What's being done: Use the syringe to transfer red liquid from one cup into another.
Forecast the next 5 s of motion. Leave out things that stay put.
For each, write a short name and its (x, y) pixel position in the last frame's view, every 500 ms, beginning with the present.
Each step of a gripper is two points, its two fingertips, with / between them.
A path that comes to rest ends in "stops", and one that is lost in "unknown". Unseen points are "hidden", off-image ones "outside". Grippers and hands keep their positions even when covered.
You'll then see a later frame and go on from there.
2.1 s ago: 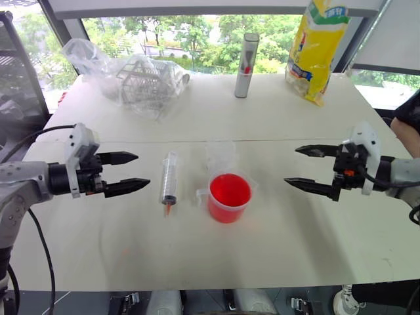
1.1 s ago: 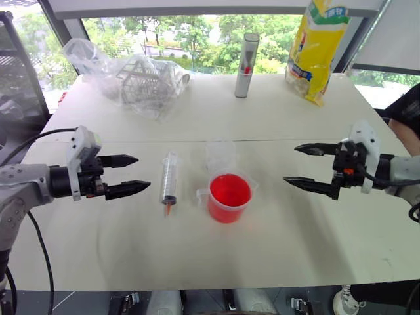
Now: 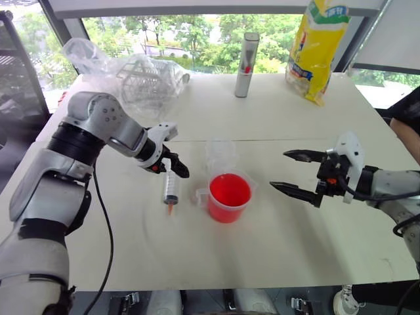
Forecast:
clear syringe with orange tip: (171, 180) (172, 181) (167, 182) (167, 164) (190, 71) (228, 92) (247, 144) (251, 157) (250, 163) stops
left gripper: (178, 158)/(188, 176) (176, 165)/(184, 180) (171, 169)/(178, 182) (171, 157)/(178, 165) (196, 76)/(203, 79) (227, 92)/(240, 105) (244, 143)/(256, 163) (248, 153)/(260, 174) (248, 157)/(259, 177) stops
right gripper: (283, 154)/(269, 182) (284, 154)/(270, 183) (284, 154)/(270, 183) (286, 153)/(271, 182) (290, 149)/(276, 177) (304, 144)/(288, 171) (316, 132)/(298, 158) (315, 99)/(298, 123) (294, 108)/(282, 136) (276, 127)/(269, 160) (262, 142)/(259, 166)

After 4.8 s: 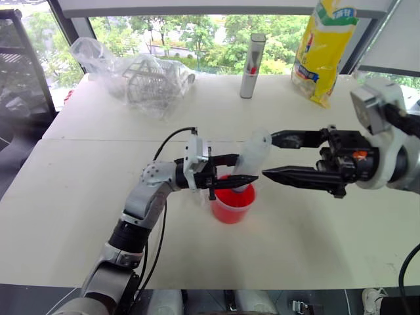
clear syringe with orange tip: (251, 163) (249, 169) (245, 165) (243, 159) (243, 158) (243, 159) (246, 162) (243, 129) (237, 111) (233, 113) (232, 117)
left gripper: (249, 157)/(259, 177) (247, 163)/(257, 183) (244, 159)/(256, 179) (241, 158)/(254, 176) (241, 159)/(253, 177) (241, 161)/(253, 179) (244, 162)/(255, 181) (240, 136)/(254, 152) (235, 116)/(250, 129) (231, 116)/(244, 126) (230, 118)/(242, 129)
right gripper: (265, 138)/(262, 172) (257, 148)/(256, 158) (251, 143)/(251, 149) (246, 134)/(245, 140) (247, 128)/(245, 138) (250, 124)/(247, 138) (272, 110)/(267, 140) (279, 110)/(270, 138) (274, 99)/(263, 127) (265, 83)/(252, 112) (245, 79)/(228, 104)

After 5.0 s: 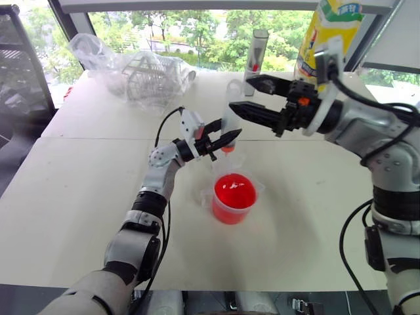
clear syringe with orange tip: (232, 117) (232, 120) (231, 122) (230, 125) (230, 129) (229, 129) (229, 124) (225, 111) (199, 97) (183, 125) (176, 150)
left gripper: (230, 118)/(242, 129) (230, 121)/(241, 132) (229, 122)/(241, 133) (229, 124)/(241, 135) (229, 126)/(241, 137) (228, 126)/(240, 136) (228, 121)/(240, 132) (224, 109)/(237, 119) (203, 96)/(211, 100) (186, 127)/(192, 130) (175, 152)/(181, 156)
right gripper: (245, 79)/(228, 104) (236, 87)/(230, 95) (232, 91)/(229, 96) (232, 96)/(228, 102) (231, 104)/(228, 108) (232, 103)/(227, 111) (240, 99)/(227, 119) (271, 88)/(254, 110) (277, 96)/(257, 114) (273, 103)/(254, 120) (270, 107)/(251, 124)

